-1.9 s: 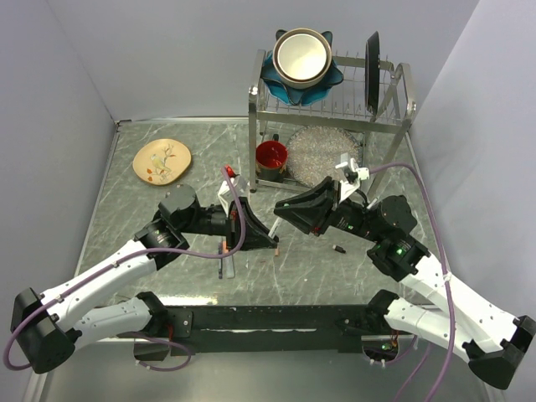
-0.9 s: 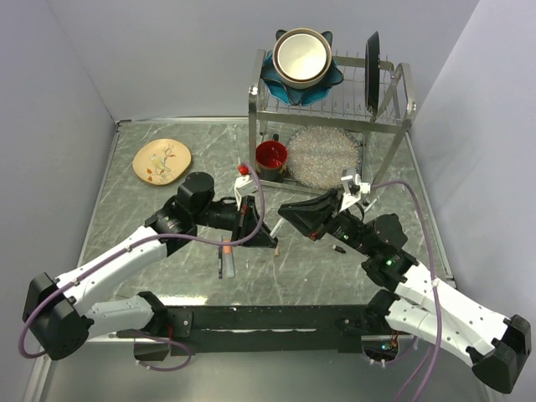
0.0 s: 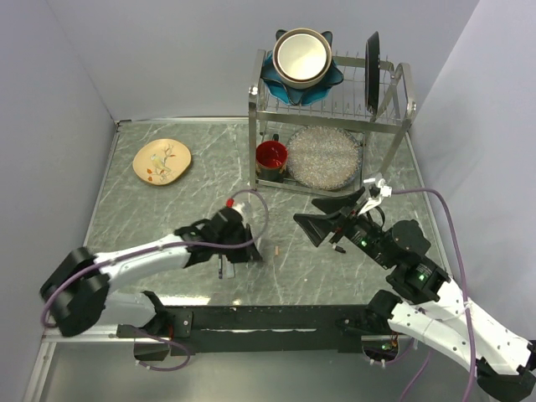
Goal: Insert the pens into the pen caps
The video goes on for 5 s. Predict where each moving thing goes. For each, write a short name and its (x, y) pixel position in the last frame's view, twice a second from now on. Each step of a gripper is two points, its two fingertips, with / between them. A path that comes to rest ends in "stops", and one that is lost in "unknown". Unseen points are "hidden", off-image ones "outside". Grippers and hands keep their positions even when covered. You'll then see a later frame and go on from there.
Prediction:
white pen with green cap: (255, 247) (254, 255) stops
white pen with peach tip: hidden hidden hidden hidden hidden hidden (379, 248) (379, 248) (375, 248) (356, 241) (339, 236)
black pen cap: (339, 249) (339, 249) (339, 249) (339, 249) (339, 249) (339, 249) (339, 249) (339, 249) (339, 249) (335, 247) (326, 244)
robot's left gripper: (259, 259)/(260, 258) (249, 267)/(253, 266) (242, 262)/(252, 259) (221, 210)/(248, 207) (213, 216)/(239, 219) (219, 219)/(246, 224) (217, 218)/(242, 224) (215, 218)/(241, 224) (214, 218)/(239, 225) (213, 218)/(237, 226) (221, 226)/(246, 233)
robot's right gripper: (294, 213)/(311, 199) (300, 217)/(318, 203) (305, 215)/(325, 205) (305, 211)/(331, 215) (339, 211)/(355, 220) (359, 215)/(373, 226) (378, 222)/(390, 236) (375, 227)/(388, 241) (373, 235)/(381, 242) (363, 236)/(365, 238) (338, 227)/(341, 228)

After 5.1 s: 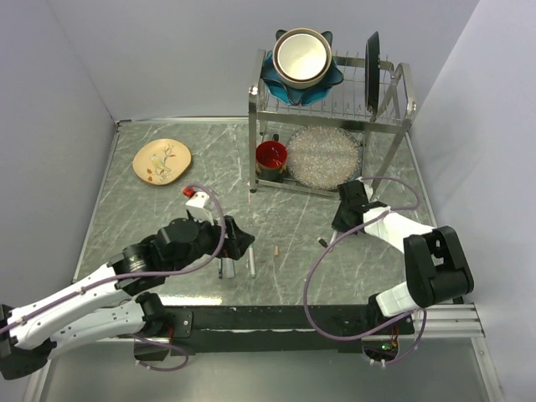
white pen with peach tip: (335, 235) (327, 231) (306, 226) (303, 226) (290, 222) (242, 215) (216, 214) (214, 216) (216, 217) (229, 230) (247, 247)
robot's left gripper: (227, 230)/(253, 237) (261, 237)/(281, 244) (288, 244)/(304, 249) (302, 238)/(310, 240) (294, 234)/(294, 235) (241, 224)/(241, 224) (221, 228)/(222, 228) (221, 228)/(222, 228) (222, 229)/(223, 229) (233, 235)/(233, 236) (251, 265)/(252, 265)
robot's right gripper: (336, 227)/(339, 228) (327, 217)/(330, 218) (306, 215)/(308, 215) (303, 215)/(305, 216) (303, 218)/(311, 221) (290, 230)/(301, 235) (267, 242)/(278, 243) (271, 247)/(281, 248) (274, 248)/(280, 249) (276, 248)/(278, 248) (280, 247)/(282, 247)

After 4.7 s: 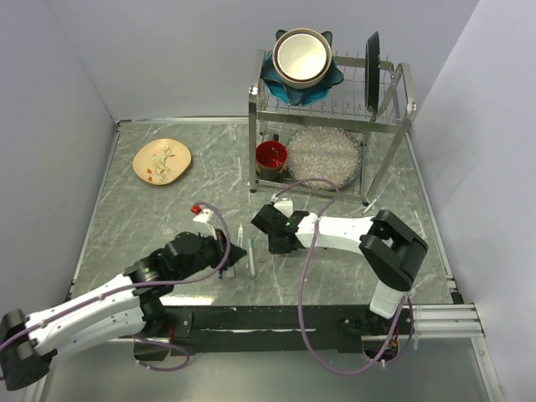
white pen with peach tip: (240, 241) (253, 252) (264, 260) (265, 259) (265, 259) (266, 259) (267, 260) (268, 260) (268, 262) (268, 263) (265, 245)
peach pen cap: hidden hidden (269, 238) (269, 235) (270, 236) (271, 238) (271, 238) (271, 238) (271, 243) (271, 245) (267, 227)
robot's left gripper: (244, 250)/(244, 250) (260, 266)/(261, 266) (267, 268)/(268, 268) (269, 269)/(269, 269) (269, 269)/(269, 269) (270, 269)/(270, 269) (271, 269)/(271, 269) (271, 269)/(272, 270) (271, 269)/(272, 269) (272, 269)/(272, 270) (270, 254)/(271, 254)
robot's right gripper: (278, 249)/(279, 249) (278, 243)/(279, 243) (271, 229)/(273, 230) (271, 227)/(272, 227) (273, 230)/(274, 230) (273, 231)/(274, 231) (273, 231)/(274, 231) (273, 231)/(274, 231) (271, 236)/(272, 237) (271, 239)/(272, 239) (262, 238)/(270, 238)

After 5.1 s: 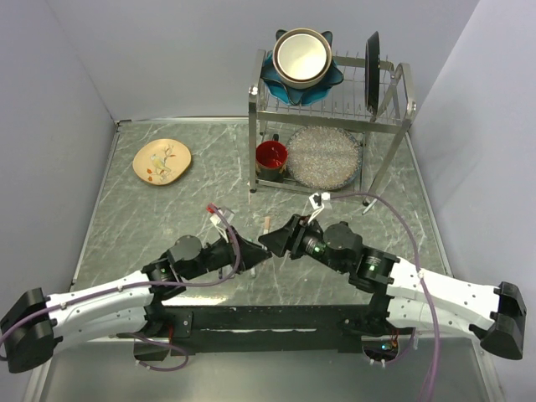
white pen with peach tip: (265, 240) (260, 247) (258, 247) (260, 248) (264, 254) (266, 260) (259, 260) (253, 262) (252, 262) (266, 259) (268, 261)
robot's left gripper: (270, 252)/(270, 252) (265, 257)/(265, 258) (263, 259)/(264, 260) (265, 258)/(265, 259) (268, 264)/(268, 265) (269, 269)/(269, 269) (261, 268)/(262, 269) (255, 273)/(255, 274) (254, 276)/(254, 276) (242, 230)/(253, 246) (222, 214)/(240, 226)
robot's right gripper: (260, 237)/(270, 236) (254, 226)/(269, 217) (248, 224)/(259, 217) (252, 227)/(254, 226) (262, 235)/(264, 235) (261, 241)/(263, 240) (254, 241)/(256, 240) (246, 250)/(248, 248) (243, 254)/(245, 253) (270, 248)/(272, 247) (264, 249)/(266, 248)

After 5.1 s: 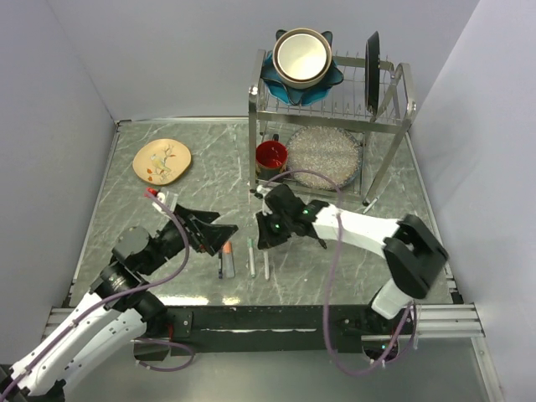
white pen with peach tip: (266, 261) (259, 261) stops
robot's left gripper: (218, 214)/(236, 225) (209, 212)/(228, 220) (203, 215)/(223, 220) (203, 217)/(222, 222) stops
robot's right gripper: (260, 247)/(262, 246) (257, 240)/(268, 237) (312, 209)/(323, 214) (370, 204)/(378, 212) (365, 204)/(371, 211) (367, 206)/(373, 212) (372, 205)/(376, 210) (392, 195)/(394, 202) (382, 196)/(385, 203) (377, 195)/(381, 202) (375, 196)/(377, 199)

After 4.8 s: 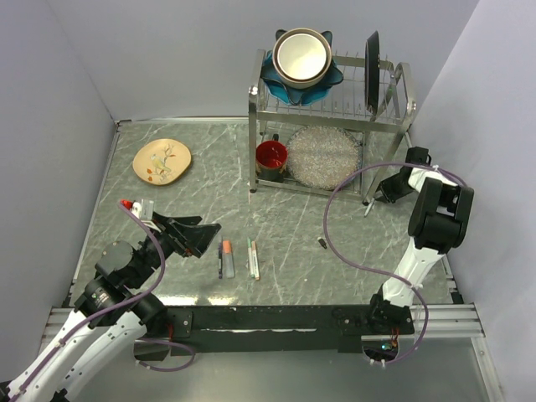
thin white pen with dark tip: (370, 206) (370, 208) (368, 213) (360, 226) (354, 236) (353, 238) (353, 238) (353, 240) (349, 236) (322, 214) (259, 222)
robot's left gripper: (200, 217)/(218, 223) (198, 216)/(217, 223) (198, 217)/(216, 223) (192, 219)/(207, 226) (189, 221)/(204, 230) (187, 225)/(204, 235) (184, 226)/(201, 237) (183, 226)/(201, 236) (183, 226)/(201, 237) (213, 230)/(231, 237) (234, 228)/(244, 238)
robot's right gripper: (374, 194)/(377, 199) (374, 198)/(375, 200) (374, 205)/(375, 207) (368, 220)/(369, 222) (362, 214)/(367, 217) (343, 230)/(348, 225) (345, 238)/(348, 231) (346, 242)/(349, 236) (346, 239)/(346, 239) (318, 201)/(318, 201) (257, 214)/(257, 214)

